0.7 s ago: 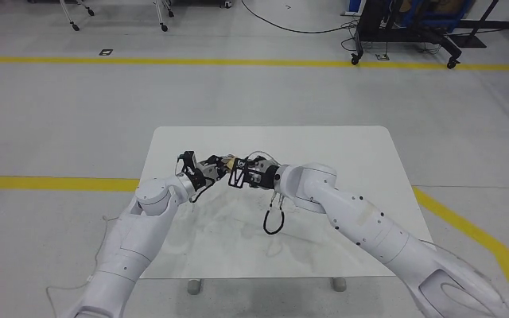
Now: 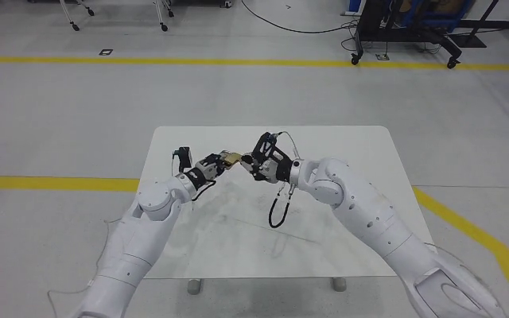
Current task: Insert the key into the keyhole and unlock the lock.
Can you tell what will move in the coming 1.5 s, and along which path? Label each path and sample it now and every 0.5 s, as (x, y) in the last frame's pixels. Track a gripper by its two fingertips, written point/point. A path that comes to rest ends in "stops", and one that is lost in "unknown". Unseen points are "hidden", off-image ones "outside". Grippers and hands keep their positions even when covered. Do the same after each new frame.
brass padlock: (231, 160) (231, 161) (243, 175) (262, 196)
small key: (243, 159) (240, 163) (250, 180) (268, 205)
robot's left gripper: (231, 152)/(231, 152) (230, 152)/(230, 151) (252, 168)/(252, 168) (260, 191)/(267, 186)
robot's right gripper: (240, 163)/(240, 163) (239, 165)/(240, 163) (288, 150)/(311, 120) (286, 151)/(309, 120)

